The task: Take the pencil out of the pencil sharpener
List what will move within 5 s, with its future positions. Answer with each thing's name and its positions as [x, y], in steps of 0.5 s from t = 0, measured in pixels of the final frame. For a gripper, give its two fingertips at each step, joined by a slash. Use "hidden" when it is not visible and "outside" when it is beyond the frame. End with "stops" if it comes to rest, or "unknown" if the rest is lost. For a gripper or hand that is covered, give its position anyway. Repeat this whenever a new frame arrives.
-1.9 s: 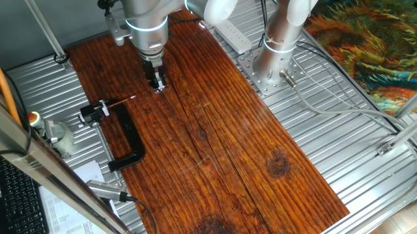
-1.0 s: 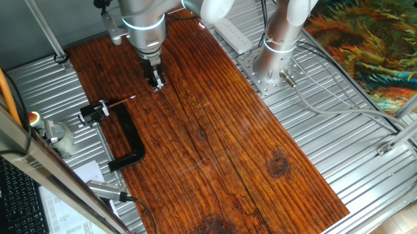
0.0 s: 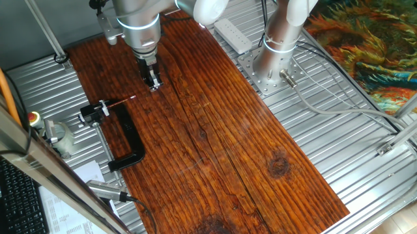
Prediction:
gripper: [152, 89]/[152, 89] [152, 89]/[152, 89] [150, 88]/[150, 88] [144, 90]/[144, 90] [137, 87]/[137, 87] [136, 90]/[136, 90] [135, 91]/[135, 91] [135, 91]/[135, 91] [135, 91]/[135, 91] [134, 91]/[134, 91] [129, 89]/[129, 89]

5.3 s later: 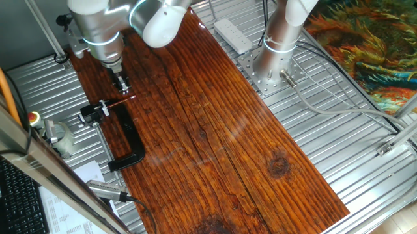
gripper: [124, 92]/[123, 91] [122, 98]/[119, 90] [121, 102]/[119, 98] [121, 102]/[119, 98] [121, 102]/[119, 99] [121, 103]/[119, 99] [120, 104]/[118, 100] stops

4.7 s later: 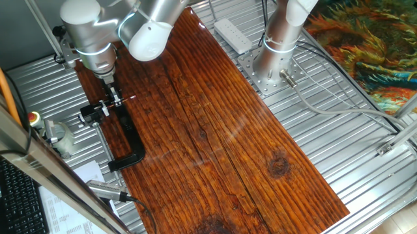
red pencil: [115, 105] [115, 105] [117, 104] [119, 103] [122, 102] [126, 101] [128, 100] [131, 99] [134, 98] [135, 96] [131, 88]
gripper: [118, 104]/[117, 103] [119, 105]/[118, 103] [121, 104]/[120, 103] [124, 103]/[123, 102] [126, 102]/[126, 101] [130, 100]/[130, 99] [133, 99]/[132, 98] [135, 98]/[135, 97] [138, 97]/[138, 96] [140, 94]/[140, 93] [137, 87]/[136, 86]

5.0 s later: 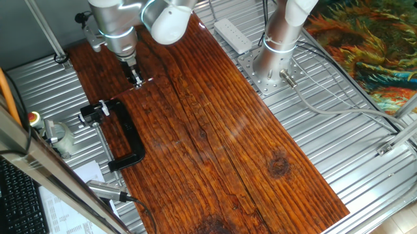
red pencil: [131, 88] [127, 84] [124, 86] [121, 87] [117, 88] stops
gripper: [137, 87]/[136, 86] [132, 83]/[131, 83] [127, 84]/[126, 83] [123, 86]/[122, 85] [122, 87]/[121, 86] [122, 88]/[121, 87] [121, 90]/[120, 89] [121, 90]/[120, 89] [121, 91]/[120, 90] [121, 92]/[119, 88] [121, 90]/[117, 83]

